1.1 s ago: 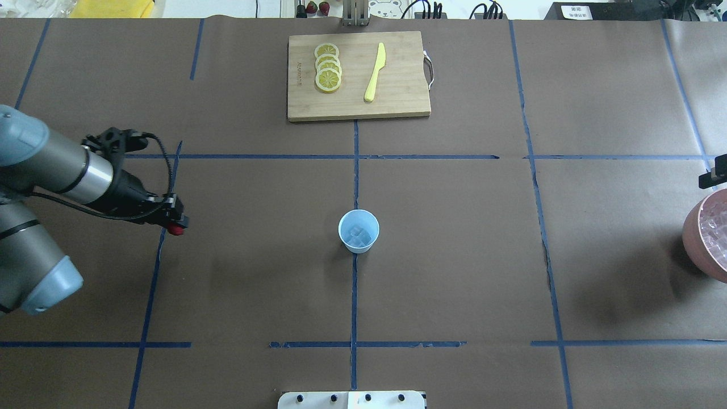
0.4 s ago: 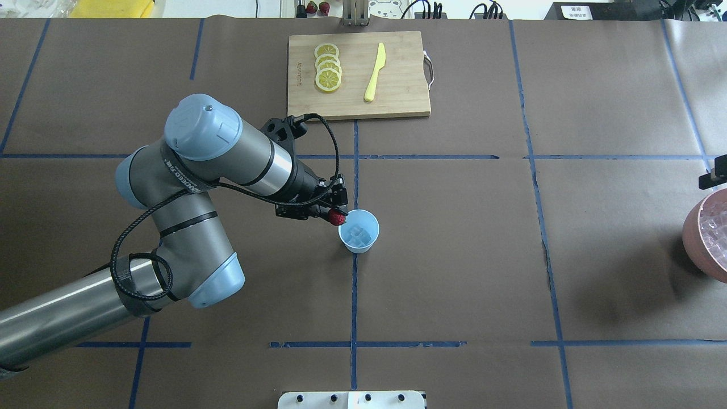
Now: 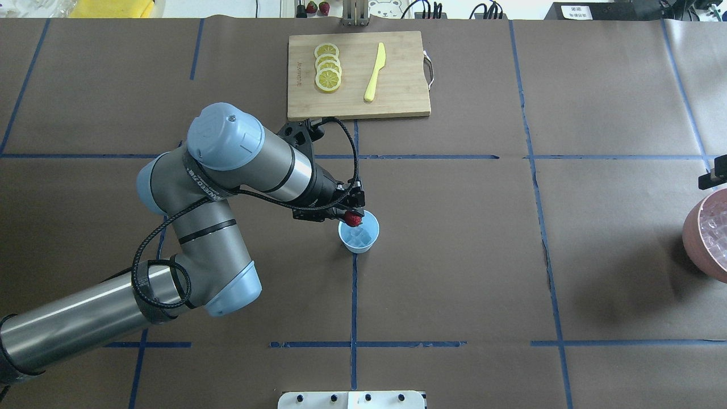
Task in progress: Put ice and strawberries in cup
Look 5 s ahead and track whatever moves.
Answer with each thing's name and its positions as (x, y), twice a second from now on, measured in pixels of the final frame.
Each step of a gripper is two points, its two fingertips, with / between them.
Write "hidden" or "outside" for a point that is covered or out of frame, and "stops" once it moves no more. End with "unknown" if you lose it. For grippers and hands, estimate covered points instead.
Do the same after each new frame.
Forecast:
red strawberry: (353, 218) (356, 219) (357, 220) (357, 225) (360, 239) stops
left gripper: (346, 218)/(362, 215) (350, 219)/(365, 216) (349, 220)/(366, 216) (344, 221)/(366, 215) (296, 220)/(325, 212) (165, 203)/(195, 199) (28, 185)/(59, 185) outside outside outside outside

